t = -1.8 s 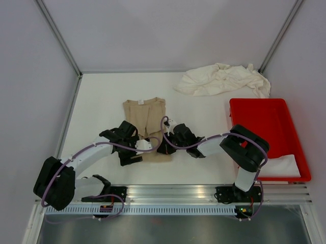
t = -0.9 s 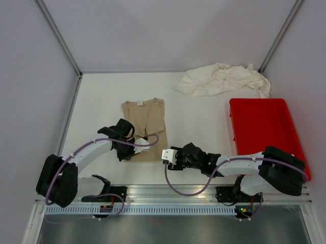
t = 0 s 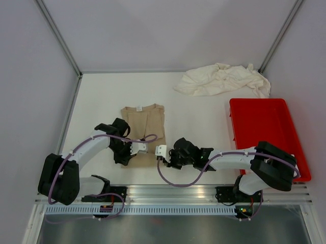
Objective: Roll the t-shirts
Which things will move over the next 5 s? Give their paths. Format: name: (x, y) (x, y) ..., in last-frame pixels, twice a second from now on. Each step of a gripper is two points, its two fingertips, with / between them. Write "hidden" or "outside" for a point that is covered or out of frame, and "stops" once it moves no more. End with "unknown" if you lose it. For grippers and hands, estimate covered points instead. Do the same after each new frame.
tan t-shirt: (144, 136) (144, 139) (144, 135) (143, 134) (142, 134) (142, 134) (140, 135) (142, 144) (143, 140) (143, 136) (142, 135)
robot's left gripper: (127, 164)/(127, 164) (124, 157)/(125, 166) (126, 143)/(129, 157) (127, 153)/(127, 153) (125, 154)/(125, 154) (125, 156)/(125, 156) (125, 158)/(125, 158) (124, 165)/(124, 165) (122, 145)/(125, 152) (118, 142)/(123, 149) (123, 154)/(123, 154)
robot's right gripper: (165, 164)/(165, 164) (165, 163)/(165, 163) (165, 155)/(165, 155) (163, 153)/(166, 152) (162, 160)/(169, 146) (162, 162)/(165, 153) (160, 156)/(160, 156) (162, 168)/(162, 168) (162, 161)/(162, 161) (162, 155)/(162, 155) (162, 153)/(166, 153)

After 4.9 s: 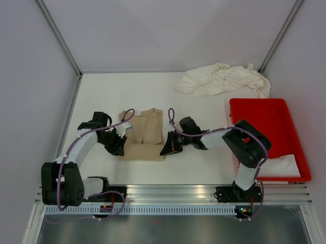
robot's left gripper: (121, 152)/(123, 154) (122, 155)/(122, 155) (121, 155)/(121, 155) (121, 155)/(121, 155) (118, 152)/(121, 155) (116, 142)/(121, 151) (125, 137)/(128, 150) (125, 135)/(128, 147) (126, 145)/(126, 145) (126, 148)/(126, 148) (124, 149)/(124, 149)
robot's right gripper: (161, 154)/(162, 154) (161, 149)/(168, 140) (162, 167)/(164, 153) (158, 160)/(159, 149) (160, 154)/(160, 154) (159, 159)/(159, 159) (162, 155)/(162, 155) (160, 151)/(160, 151) (166, 149)/(170, 146) (160, 150)/(166, 142) (157, 151)/(157, 151)

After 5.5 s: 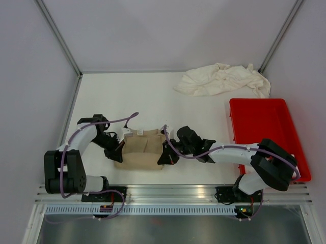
robot's left gripper: (122, 161)/(122, 161) (123, 160)/(123, 160) (122, 159)/(122, 159) (120, 156)/(121, 157) (117, 133)/(122, 138) (125, 142)/(130, 154) (123, 150)/(126, 164) (124, 154)/(127, 166) (125, 154)/(128, 166) (124, 153)/(128, 165) (121, 143)/(126, 155)
robot's right gripper: (159, 162)/(159, 162) (162, 155)/(163, 155) (157, 151)/(158, 150) (147, 154)/(147, 154) (150, 151)/(150, 151) (151, 151)/(151, 151) (151, 150)/(151, 150) (153, 149)/(157, 143) (154, 171)/(156, 153) (151, 162)/(152, 155) (153, 159)/(153, 159)

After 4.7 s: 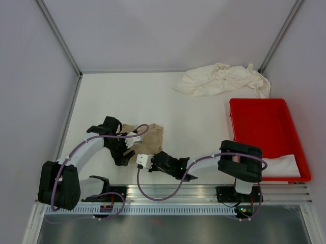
tan t-shirt: (141, 144) (142, 146) (144, 147) (146, 148) (146, 148) (145, 151) (146, 156) (147, 154) (147, 148) (147, 146) (148, 144)
robot's left gripper: (123, 152)/(127, 164) (121, 137)/(126, 149) (122, 144)/(127, 157) (126, 151)/(126, 151) (126, 153)/(126, 153) (126, 153)/(126, 153) (126, 159)/(126, 159) (127, 149)/(130, 155) (126, 129)/(133, 139) (131, 140)/(131, 140) (132, 142)/(132, 142)
robot's right gripper: (152, 158)/(152, 156) (154, 160)/(154, 160) (155, 161)/(155, 161) (156, 158)/(157, 158) (157, 163)/(160, 154) (162, 161)/(162, 161) (162, 170)/(162, 170) (166, 164)/(166, 164) (165, 158)/(165, 158) (165, 154)/(167, 153) (161, 141)/(161, 141)

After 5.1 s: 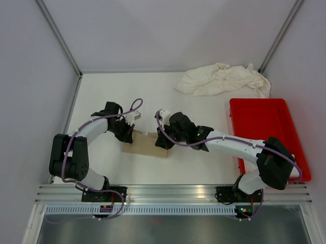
tan t-shirt: (148, 144) (148, 143) (148, 142) (149, 141) (148, 142) (147, 143) (143, 144) (142, 147) (145, 157) (144, 160) (145, 158)
robot's left gripper: (132, 142)/(132, 142) (130, 140)/(132, 142) (128, 122)/(137, 133) (131, 136)/(135, 152) (131, 145)/(131, 145) (129, 149)/(129, 149) (127, 152)/(127, 152) (127, 153)/(127, 153) (129, 155)/(129, 155) (126, 161)/(126, 162) (127, 157)/(127, 158)
robot's right gripper: (156, 144)/(156, 144) (151, 142)/(151, 142) (152, 142)/(152, 142) (152, 140)/(152, 140) (154, 139)/(157, 137) (164, 153)/(167, 143) (162, 155)/(163, 144) (160, 145)/(160, 145) (164, 162)/(164, 162) (163, 168)/(163, 168) (166, 163)/(169, 157)

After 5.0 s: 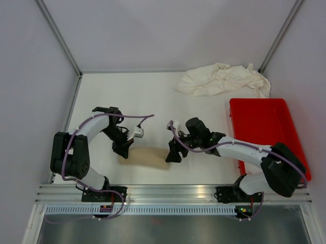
tan t-shirt: (145, 158) (145, 158) (142, 158) (141, 159) (141, 159) (145, 155) (158, 147) (173, 139) (184, 135) (191, 126) (207, 106)
robot's left gripper: (127, 157)/(127, 157) (127, 157)/(127, 158) (125, 158)/(125, 159) (123, 157)/(123, 158) (125, 155)/(125, 158) (119, 142)/(121, 148) (116, 137)/(121, 142) (114, 133)/(120, 138) stops
robot's right gripper: (166, 161)/(169, 154) (153, 159)/(157, 143) (143, 161)/(145, 145) (143, 165)/(145, 150) (145, 168)/(148, 154) (147, 161)/(150, 153) (155, 156)/(158, 152) (173, 145)/(177, 144) (182, 141)/(186, 141) (186, 130)/(190, 131) (198, 111)/(202, 113)

